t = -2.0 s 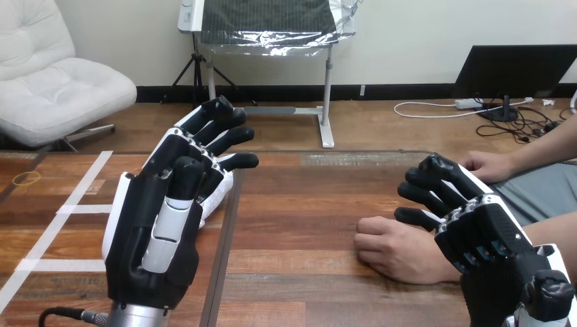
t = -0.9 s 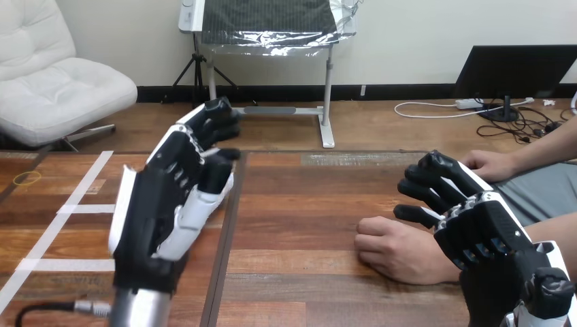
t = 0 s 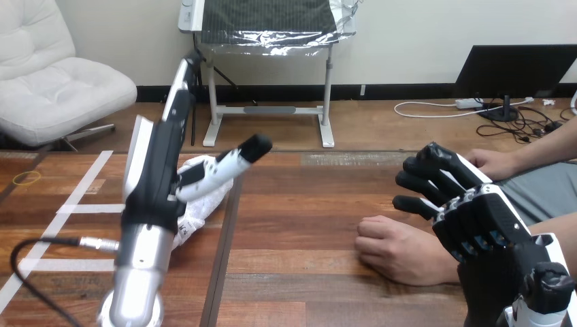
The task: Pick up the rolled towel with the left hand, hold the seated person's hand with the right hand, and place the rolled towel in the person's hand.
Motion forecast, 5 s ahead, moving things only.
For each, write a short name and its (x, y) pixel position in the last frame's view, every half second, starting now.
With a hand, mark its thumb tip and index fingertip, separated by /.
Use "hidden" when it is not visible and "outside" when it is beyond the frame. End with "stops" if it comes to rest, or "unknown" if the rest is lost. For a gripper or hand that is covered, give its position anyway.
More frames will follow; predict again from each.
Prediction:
left robot hand: (266, 142)/(197, 54) (276, 139)/(200, 50) (274, 148)/(202, 65) (265, 161)/(197, 85) (256, 172)/(192, 99) (247, 182)/(182, 112) (238, 192)/(171, 125) (232, 200)/(162, 137) (236, 205)/(168, 141) (240, 208)/(174, 146) (241, 211)/(184, 162)

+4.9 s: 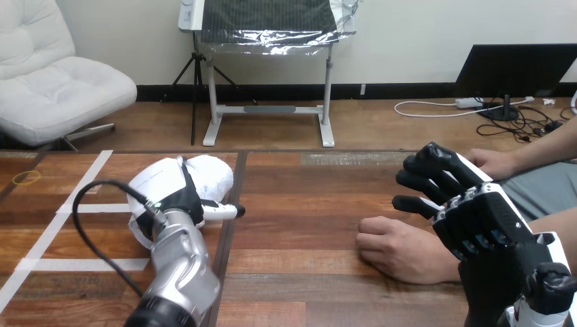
rolled white towel: (183, 201) (185, 202) (188, 204) (190, 207) (193, 209) (195, 209) (197, 209) (200, 210) stops
left robot hand: (243, 210)/(184, 160) (234, 214)/(186, 172) (229, 215)/(186, 173) (224, 216)/(187, 173) (220, 218)/(188, 174) (221, 217)/(190, 174) (221, 217)/(192, 174) (225, 210)/(199, 171) (230, 198)/(208, 166) (229, 195)/(208, 162) (224, 194)/(202, 156)
right robot hand: (552, 273)/(416, 154) (554, 273)/(417, 154) (558, 273)/(420, 153) (562, 273)/(423, 153) (566, 274)/(426, 153) (568, 273)/(430, 152) (570, 273)/(434, 151) stops

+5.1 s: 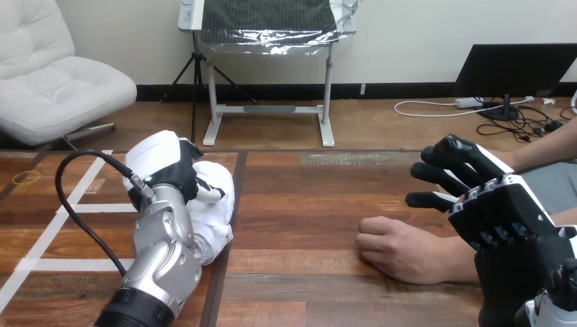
left robot hand: (223, 193)/(201, 155) (220, 193)/(193, 149) (223, 179)/(183, 128) (240, 153)/(188, 100) (252, 132)/(189, 79) (247, 142)/(173, 93) (243, 153)/(156, 107) (240, 162)/(143, 121) (240, 171)/(145, 132) (240, 179)/(146, 143) (241, 187)/(150, 155)

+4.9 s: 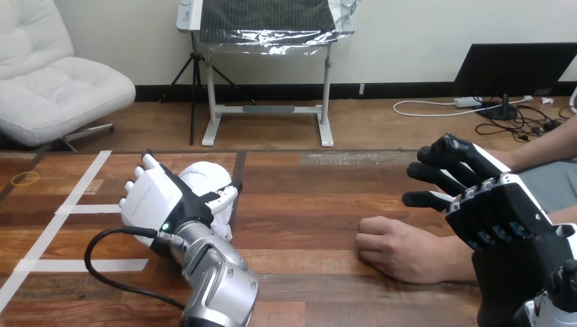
rolled white towel: (200, 212) (200, 212) (199, 212) (198, 212) (198, 212) (199, 211) (202, 212) (198, 212) (205, 211) (220, 217) (226, 213)
left robot hand: (241, 185)/(148, 152) (243, 193)/(156, 167) (245, 201)/(165, 181) (246, 210)/(172, 195) (239, 223)/(174, 203) (232, 231)/(176, 203) (226, 231)/(174, 200) (223, 227)/(171, 196) (228, 225)/(178, 197) (239, 231)/(191, 204) (245, 231)/(200, 203)
right robot hand: (569, 269)/(431, 145) (569, 270)/(431, 146) (569, 270)/(430, 146) (569, 270)/(430, 147) (569, 270)/(428, 147) (571, 270)/(430, 146) (575, 277)/(436, 144) (576, 291)/(449, 141) (576, 290)/(448, 141) (573, 285)/(445, 144) (563, 275)/(442, 144)

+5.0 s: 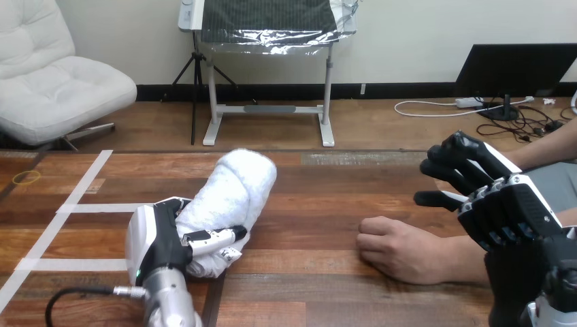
rolled white towel: (226, 213) (233, 197) (235, 164) (234, 134) (236, 122) (240, 122) stops
left robot hand: (245, 231)/(200, 203) (253, 220)/(204, 190) (257, 192)/(202, 160) (258, 168)/(196, 132) (261, 159)/(195, 121) (264, 161)/(197, 121) stops
right robot hand: (563, 275)/(442, 144) (538, 263)/(439, 154) (502, 250)/(443, 159) (463, 248)/(441, 149) (444, 253)/(441, 147) (439, 264)/(442, 148) (444, 272)/(444, 157) (456, 279)/(449, 169) (467, 285)/(453, 182) (476, 290)/(453, 193) (483, 294)/(455, 205)
human hand on the right: (471, 171)/(463, 164) (470, 171)/(462, 164) (468, 171)/(460, 164) (466, 171)/(458, 165) (464, 171)/(456, 165) (462, 171)/(455, 165) (461, 171)/(454, 166) stops

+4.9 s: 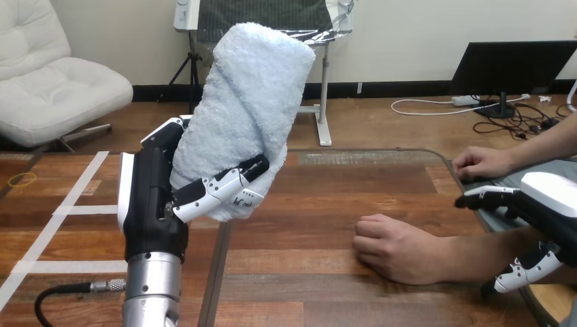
rolled white towel: (243, 122) (241, 121) (243, 121) (242, 121) (241, 120) (240, 120) (240, 119) (240, 119) (237, 118) (233, 117) (229, 116)
left robot hand: (267, 163)/(199, 122) (265, 161)/(197, 121) (267, 162)/(199, 121) (266, 162)/(198, 121) (266, 161)/(198, 120) (265, 161)/(197, 120) (265, 160)/(197, 119) (265, 159)/(197, 119) (262, 158)/(195, 118) (259, 157)/(191, 117) (256, 156)/(188, 117)
right robot hand: (481, 294)/(455, 202) (487, 298)/(456, 214) (484, 295)/(454, 215) (480, 294)/(451, 215) (473, 293)/(448, 215) (467, 291)/(445, 215) (461, 290)/(442, 215) (461, 291)/(442, 219) (462, 291)/(444, 222) (463, 292)/(444, 229) (464, 293)/(447, 232)

